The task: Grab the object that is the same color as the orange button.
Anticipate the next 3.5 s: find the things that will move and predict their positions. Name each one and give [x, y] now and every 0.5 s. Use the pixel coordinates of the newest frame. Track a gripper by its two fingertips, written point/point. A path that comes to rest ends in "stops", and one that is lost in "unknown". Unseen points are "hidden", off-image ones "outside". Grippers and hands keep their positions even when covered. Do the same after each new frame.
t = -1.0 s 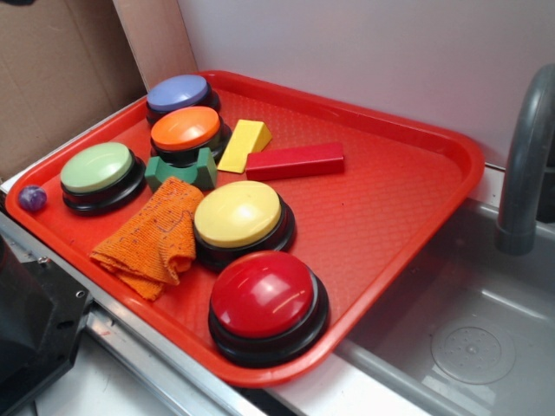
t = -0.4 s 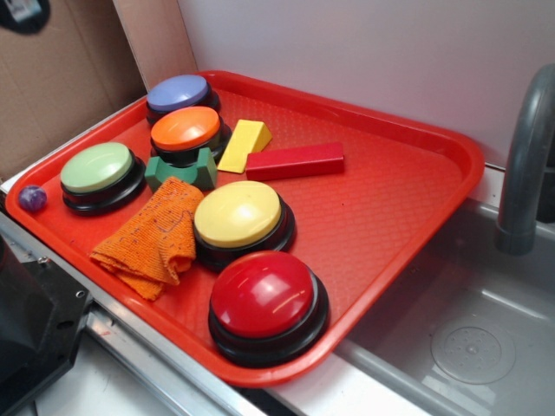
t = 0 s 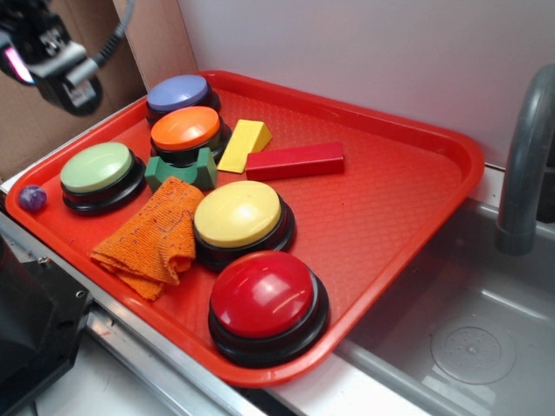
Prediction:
orange cloth: [154, 237] [154, 237] [154, 238] [154, 241] [154, 240] [152, 232] [147, 201] [152, 114]
robot's right gripper: [47, 85]/[90, 105] [99, 162]/[137, 182] [130, 220]/[167, 241] [131, 236]/[168, 259] [136, 243]/[155, 255] [136, 247]/[147, 254] [126, 182]/[139, 187] [132, 72]/[147, 74]

